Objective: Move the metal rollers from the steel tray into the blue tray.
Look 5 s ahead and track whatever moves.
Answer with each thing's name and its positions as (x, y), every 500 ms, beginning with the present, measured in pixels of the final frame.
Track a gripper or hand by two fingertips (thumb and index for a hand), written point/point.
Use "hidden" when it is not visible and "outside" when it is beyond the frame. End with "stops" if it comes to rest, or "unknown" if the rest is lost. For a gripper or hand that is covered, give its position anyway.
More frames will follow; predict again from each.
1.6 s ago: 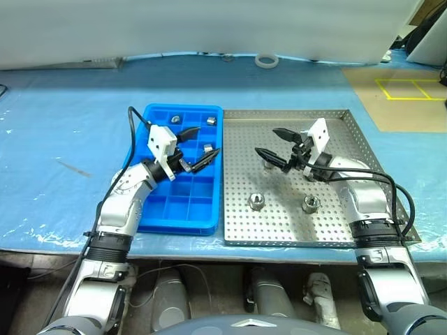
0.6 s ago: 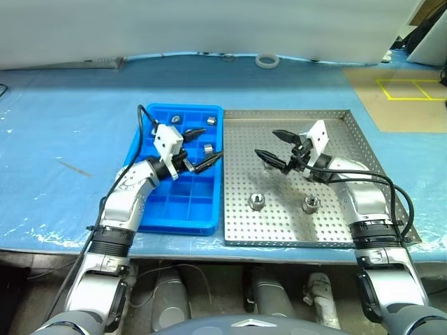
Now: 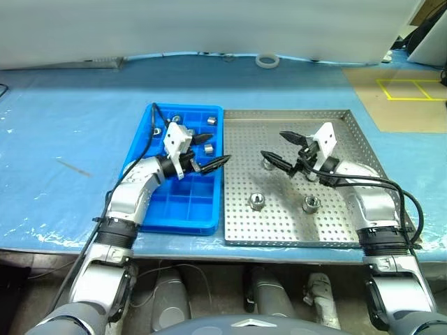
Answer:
metal roller: (269, 163) (260, 160) (250, 156) (238, 149) (198, 126) (165, 133) (154, 149) hidden hidden (132, 172) (126, 175)
metal roller: (257, 202) (249, 200) (242, 199) (241, 199) (257, 202) (268, 205) (270, 205) (268, 204) (255, 201) (246, 199) (242, 195)
metal roller: (311, 204) (302, 199) (293, 194) (292, 194) (310, 203) (321, 212) (324, 214) (322, 212) (308, 203) (298, 197) (291, 195)
metal roller: (311, 174) (301, 170) (292, 165) (288, 163) hidden hidden hidden hidden (309, 173) (298, 167) (293, 165)
metal roller: hidden hidden (325, 164) (324, 164) hidden (368, 191) (374, 194) (370, 191) (353, 179) hidden hidden
metal roller: hidden hidden hidden hidden hidden (386, 225) (390, 228) (386, 225) (366, 214) hidden hidden
blue compartment tray: (175, 167) (163, 171) (151, 174) (150, 175) (172, 169) (189, 166) (192, 165) (188, 165) (170, 169) (156, 172) (151, 174)
left gripper: (214, 135)/(231, 156) (229, 140)/(243, 158) (244, 146)/(254, 160) (240, 141)/(248, 152) (195, 115)/(208, 124) (163, 124)/(177, 129) (154, 143)/(163, 147) (169, 137)/(190, 142) (237, 149)/(244, 171) (255, 179)/(252, 202) (254, 191)/(249, 207)
right gripper: (279, 133)/(261, 151) (296, 146)/(274, 163) (312, 159)/(288, 174) (307, 155)/(282, 171) (248, 138)/(235, 158) (228, 138)/(220, 160) (230, 142)/(221, 163) (248, 145)/(238, 167) (292, 166)/(276, 187) (301, 172)/(283, 192) (299, 165)/(281, 185)

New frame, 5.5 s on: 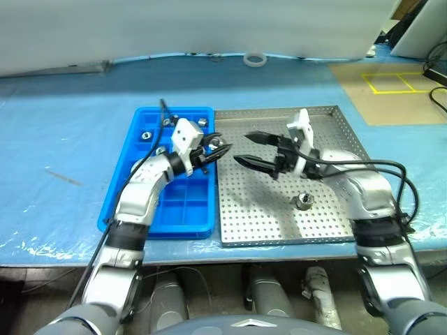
metal roller: hidden hidden (156, 162) (151, 164) (145, 166) (125, 178) (109, 188) hidden hidden hidden hidden
metal roller: (216, 144) (161, 157) (148, 179) (138, 194) (129, 210) (116, 225) (103, 237) (111, 233) (132, 220) (152, 206) hidden
metal roller: (305, 201) (322, 213) (318, 210) (314, 207) (309, 203) (291, 195) (276, 190) (256, 183) (225, 171) (193, 159) (175, 172)
metal roller: hidden hidden hidden hidden (309, 174) (291, 165) (274, 158) hidden hidden hidden hidden
metal roller: hidden (372, 193) hidden hidden hidden hidden (307, 157) (321, 165) (349, 180) (377, 195) (377, 196)
metal roller: hidden (388, 228) (381, 224) (373, 219) (365, 214) (345, 198) (330, 185) hidden hidden hidden hidden
blue compartment tray: (163, 171) (190, 166) (185, 167) (178, 168) (171, 169) (150, 178) (136, 187) (145, 185) (168, 177) (191, 170) (192, 168)
left gripper: (222, 134)/(233, 144) (159, 146)/(175, 151) (181, 153)/(197, 163) (216, 150)/(232, 166) (251, 147)/(266, 170) (276, 158)/(288, 183) (286, 176)/(294, 202) (263, 179)/(270, 195) (230, 166)/(239, 178) (196, 153)/(207, 161) (175, 165)/(190, 170)
right gripper: (244, 135)/(233, 157) (211, 137)/(207, 161) (230, 143)/(224, 167) (255, 145)/(245, 168) (281, 147)/(266, 170) (311, 161)/(290, 180) (328, 169)/(303, 186) (311, 164)/(290, 183) (277, 154)/(263, 175) (243, 144)/(236, 168) (237, 145)/(231, 169)

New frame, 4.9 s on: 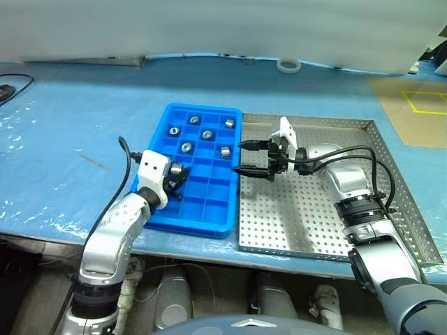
metal roller: hidden (164, 162) hidden hidden (141, 170) (159, 164) (164, 162) (166, 161) (168, 160) (152, 165) (134, 172)
metal roller: (176, 169) (173, 185) hidden hidden hidden (173, 184) (178, 183) (180, 182) (181, 181) hidden hidden
metal roller: hidden hidden (328, 182) (313, 173) (295, 161) (238, 147) (220, 152) (203, 156) (203, 168) hidden hidden
metal roller: (377, 196) (377, 196) hidden hidden hidden (368, 191) (375, 196) (376, 198) (378, 200) hidden hidden
metal roller: hidden hidden hidden (364, 214) (358, 211) (386, 225) (391, 230) (393, 233) (395, 234) hidden (351, 206)
blue compartment tray: (192, 168) (191, 168) (188, 169) (168, 172) (164, 173) (186, 170) (191, 168) (193, 167) (195, 167) (179, 169) (157, 174)
left gripper: (177, 162)/(190, 168) (168, 176)/(189, 179) (208, 149)/(225, 166) (232, 148)/(247, 170) (221, 151)/(235, 172) (184, 172)/(202, 191) (177, 178)/(196, 196) (172, 181)/(192, 198) (175, 177)/(196, 194) (206, 165)/(220, 186) (229, 164)/(240, 187)
right gripper: (237, 145)/(231, 169) (237, 145)/(231, 170) (275, 131)/(258, 147) (308, 165)/(289, 171) (293, 154)/(279, 161) (229, 141)/(223, 152) (211, 148)/(207, 159) (196, 152)/(193, 164) (198, 150)/(191, 170) (256, 140)/(242, 156) (294, 145)/(276, 159)

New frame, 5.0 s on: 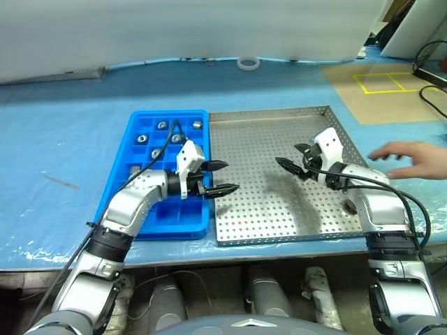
metal roller: (135, 172) (126, 176) (123, 177) (123, 177) (132, 173) (146, 167) (150, 165) (163, 160) (165, 159) (162, 159) (151, 156)
metal roller: hidden hidden hidden hidden hidden hidden hidden (147, 201) (149, 200) (142, 200) (129, 195)
metal roller: hidden hidden hidden hidden hidden hidden (165, 185) (177, 181) (179, 180) (174, 181) (159, 178)
metal roller: hidden hidden hidden hidden hidden hidden (184, 172) (197, 169) (199, 168) (194, 169) (184, 168)
metal roller: hidden (296, 130) (261, 161) (238, 182) (247, 182) (251, 175) (227, 149) (217, 160) (221, 177) (211, 184) (190, 188)
metal roller: (351, 207) (343, 201) (340, 198) (338, 198) hidden hidden (377, 220) (391, 232) (393, 234) (391, 232) (387, 230)
blue compartment tray: (157, 174) (149, 177) (146, 177) (146, 178) (155, 175) (171, 171) (176, 170) (190, 167) (193, 166) (188, 167) (178, 166)
left gripper: (229, 164)/(240, 186) (235, 166)/(245, 189) (236, 167)/(246, 190) (233, 167)/(243, 190) (213, 170)/(225, 191) (198, 171)/(213, 191) (179, 172)/(196, 189) (162, 180)/(184, 196) (164, 180)/(185, 196) (145, 193)/(167, 208) (140, 198)/(162, 213)
right gripper: (293, 145)/(275, 158) (303, 149)/(283, 161) (304, 150)/(284, 162) (298, 150)/(279, 162) (262, 154)/(250, 171) (242, 164)/(236, 178) (217, 144)/(213, 155) (208, 155)/(206, 167) (210, 173)/(211, 187) (200, 181)/(201, 196) (177, 185)/(180, 200)
human hand: (388, 174)/(369, 156) (319, 143)/(305, 133) (269, 160)/(250, 151) (269, 156)/(241, 156) outside outside outside outside outside outside outside

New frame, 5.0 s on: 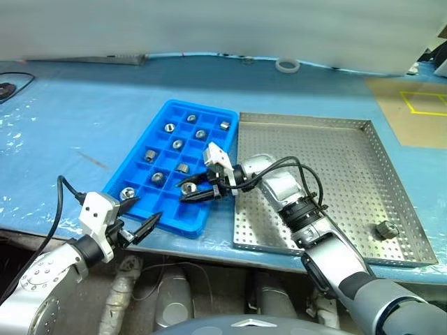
metal roller: (150, 156) (152, 155) (153, 154) (156, 156) (151, 163) (139, 167) (123, 176) (115, 181) (112, 182) hidden (159, 161)
metal roller: (128, 194) (130, 193) (131, 193) hidden hidden hidden (110, 222) (105, 228) hidden (135, 208) (144, 202)
metal roller: (158, 178) (159, 179) (160, 179) (163, 179) (166, 182) hidden hidden hidden hidden (168, 185) (176, 182)
metal roller: (183, 168) (184, 168) hidden (188, 168) (188, 170) hidden hidden hidden hidden (191, 172) (200, 170)
metal roller: (189, 188) (175, 187) (171, 197) (173, 203) (179, 207) (176, 208) (163, 216) (159, 219) (165, 217) (183, 209) (191, 206)
metal roller: (387, 230) (390, 232) (391, 233) (390, 234) hidden (363, 214) (350, 202) (340, 198) (287, 160) (229, 164) (218, 195)
blue compartment tray: (177, 166) (179, 166) (180, 166) (182, 167) (177, 168) (166, 171) (149, 176) (141, 179) (152, 177) (180, 170) (190, 168)
left gripper: (140, 198)/(162, 213) (139, 196)/(162, 210) (136, 195)/(159, 211) (167, 181)/(182, 200) (179, 174)/(196, 193) (223, 168)/(234, 189) (249, 173)/(256, 196) (249, 174)/(255, 198) (216, 162)/(227, 183) (175, 166)/(192, 185) (162, 176)/(180, 194)
right gripper: (175, 186)/(179, 200) (164, 184)/(164, 200) (162, 191)/(160, 209) (191, 172)/(193, 199) (220, 140)/(215, 161) (275, 141)/(261, 156) (339, 165)/(316, 174) (344, 187)/(328, 196) (290, 154)/(280, 160) (227, 158)/(226, 167) (212, 189)/(215, 200)

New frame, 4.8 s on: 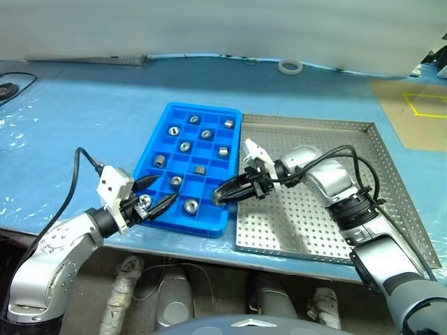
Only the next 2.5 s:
metal roller: (144, 202) hidden hidden hidden (132, 208) hidden
metal roller: (200, 170) (199, 170) (198, 170) (194, 170) (188, 172) hidden
metal roller: (191, 206) (190, 206) (189, 205) (185, 206) (176, 209) (170, 211)
metal roller: (220, 196) (215, 194) (211, 191) (206, 190) (198, 189) (192, 190)
blue compartment tray: (191, 168) (190, 168) (189, 168) (184, 168) (171, 171) (161, 173)
left gripper: (160, 176)/(179, 194) (165, 176)/(183, 194) (169, 175)/(187, 193) (181, 166)/(197, 184) (198, 148)/(214, 165) (203, 142)/(219, 158)
right gripper: (213, 191)/(217, 201) (211, 185)/(213, 198) (209, 178)/(209, 194) (224, 157)/(218, 173) (262, 131)/(249, 144) (282, 134)/(267, 146)

